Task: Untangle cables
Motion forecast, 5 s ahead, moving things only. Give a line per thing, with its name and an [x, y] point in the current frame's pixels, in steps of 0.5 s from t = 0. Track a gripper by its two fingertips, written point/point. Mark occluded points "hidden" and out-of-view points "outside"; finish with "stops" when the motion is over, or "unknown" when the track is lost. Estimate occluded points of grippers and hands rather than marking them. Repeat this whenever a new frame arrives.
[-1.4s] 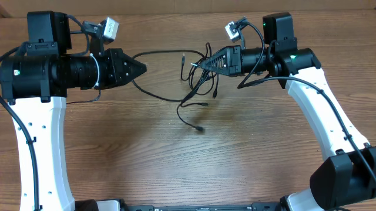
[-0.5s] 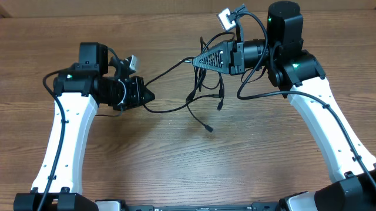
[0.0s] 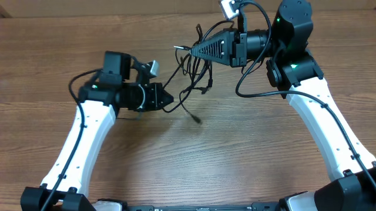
short black USB cable: [197, 56] [197, 61] [196, 66] [195, 70] [192, 86] [193, 101] [185, 94] stops
long black USB cable: [190, 73] [188, 78] [186, 83] [183, 88] [189, 107] [180, 109] [169, 91] [170, 90] [171, 88] [172, 88] [175, 91]
thin black cable: [194, 82] [193, 85] [191, 88] [189, 91] [188, 103] [179, 124] [160, 101] [161, 102] [161, 103] [163, 104] [166, 108]
robot's left gripper: [172, 100]/[172, 99] [166, 109]/[180, 105] [157, 99]/[178, 95] [164, 102]/[164, 102] [172, 110]/[172, 110] [173, 102]/[173, 102] [168, 69]/[168, 69] [168, 62]/[168, 62] [169, 62]/[169, 62] [174, 63]/[174, 63] [178, 61]/[178, 60]
robot's right gripper: [195, 50]/[195, 50] [197, 53]/[197, 53] [199, 52]/[199, 52] [204, 56]/[203, 56] [213, 62]/[203, 53] [207, 79]/[199, 70] [205, 92]/[199, 83] [181, 100]/[184, 90] [174, 98]/[182, 87] [176, 98]/[185, 84] [179, 96]/[190, 78]

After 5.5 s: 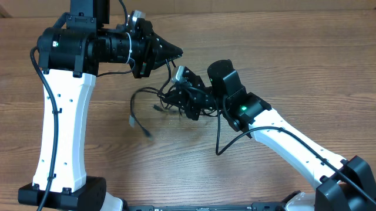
short black USB cable: [187, 101] [189, 103] [191, 101] [190, 97] [195, 97] [207, 105] [208, 103] [209, 97] [206, 100] stops
long black USB cable: [164, 93] [175, 89] [169, 88] [166, 90] [171, 98] [180, 118] [183, 120] [177, 108] [167, 99] stops
thin black cable: [166, 109] [185, 109] [192, 114] [191, 120] [190, 123] [193, 139] [204, 157] [195, 152] [188, 143] [187, 141] [186, 140]
robot's left gripper: [182, 51]/[182, 51] [164, 47]/[164, 47] [138, 62]/[138, 62] [136, 87]/[136, 87] [145, 108]/[145, 108] [129, 126]/[129, 126] [148, 111]/[148, 111] [152, 81]/[152, 80] [146, 63]/[146, 63] [147, 65]/[147, 65] [160, 72]/[160, 72]
robot's right gripper: [165, 98]/[166, 97] [180, 93]/[180, 93] [180, 95]/[180, 94] [192, 85]/[192, 85] [208, 78]/[208, 78] [238, 70]/[238, 70] [222, 92]/[239, 77] [210, 101]/[226, 89] [202, 94]/[221, 87] [204, 73]/[223, 82] [194, 69]/[208, 79]

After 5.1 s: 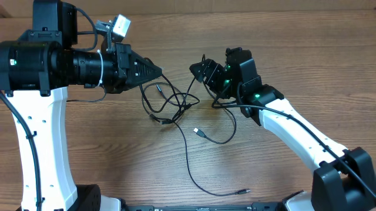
short black USB cable: [206, 102] [205, 102] [202, 104] [207, 100] [235, 85] [294, 82] [348, 99] [365, 119] stops
long black USB cable: [167, 97] [167, 97] [166, 97] [167, 95] [173, 89] [175, 94] [175, 94] [176, 94] [181, 94] [188, 93] [195, 92]
robot's right gripper: [192, 69]/[206, 80] [185, 78]/[188, 81] [185, 82]/[187, 84] [189, 70]/[189, 70] [260, 39]/[260, 39] [352, 47]/[352, 47] outside outside outside outside outside

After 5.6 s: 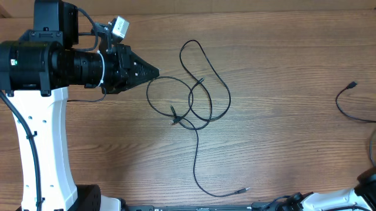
short black USB cable: [364, 119] [360, 97] [357, 94] [357, 94] [357, 94] [357, 94] [357, 94] [357, 94] [357, 93] [358, 92] hidden
robot's left gripper: [158, 74]/[159, 73] [187, 90]/[187, 90] [188, 87]/[188, 87] [187, 88]/[188, 88] [187, 90]/[188, 90] [186, 90]/[187, 90] stops
robot's right gripper: outside outside outside [350, 69]/[362, 92] [350, 79]/[364, 103] [347, 99]/[353, 108] outside [375, 86]/outside [348, 91]/[357, 106] [358, 98]/[358, 98] outside

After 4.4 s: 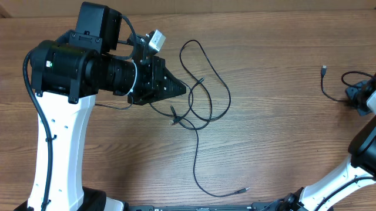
short black USB cable: [358, 92] hidden hidden [369, 137] stops
long black USB cable: [203, 91] [203, 91] [203, 91] [203, 91] [203, 91] [203, 91] [203, 91] [203, 91] [203, 91] [214, 75] [256, 55]
thin black cable: [189, 134] [189, 134] [189, 134] [189, 134] [189, 134] [189, 134] [189, 134] [189, 134] [189, 134] [190, 133] [202, 129]
robot's left gripper: [185, 90]/[185, 90] [185, 90]/[185, 90] [182, 90]/[183, 89] [184, 90]/[185, 90] [178, 93]/[178, 93] [162, 87]/[163, 87] [159, 87]/[163, 86] stops
robot's right gripper: [357, 99]/[357, 99] outside outside outside [312, 53]/[327, 65] [237, 57]/[260, 47] [222, 73]/[242, 62] [206, 72]/[217, 63] [206, 72]/[218, 64] [215, 61]/[215, 61] outside

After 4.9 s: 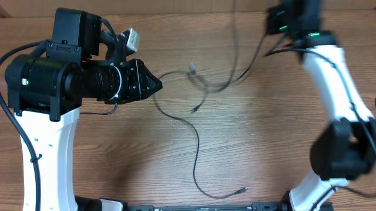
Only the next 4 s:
long black USB cable: [234, 53] [347, 62] [364, 103] stops
thin black cable: [194, 130] [232, 123] stops
robot's left gripper: [158, 87]/[161, 86] [158, 87]/[162, 86] [159, 88]/[165, 86] [161, 87]/[164, 87] [160, 87]/[161, 87] [146, 99]/[151, 99] [145, 100]/[151, 99] [141, 103]/[151, 103] [142, 104]/[151, 103]
robot's right gripper: [274, 10]/[274, 10] outside outside outside [301, 54]/[324, 72] [236, 87]/[264, 98] [194, 119]/[225, 124] [190, 144]/[219, 151] [191, 147]/[215, 158]

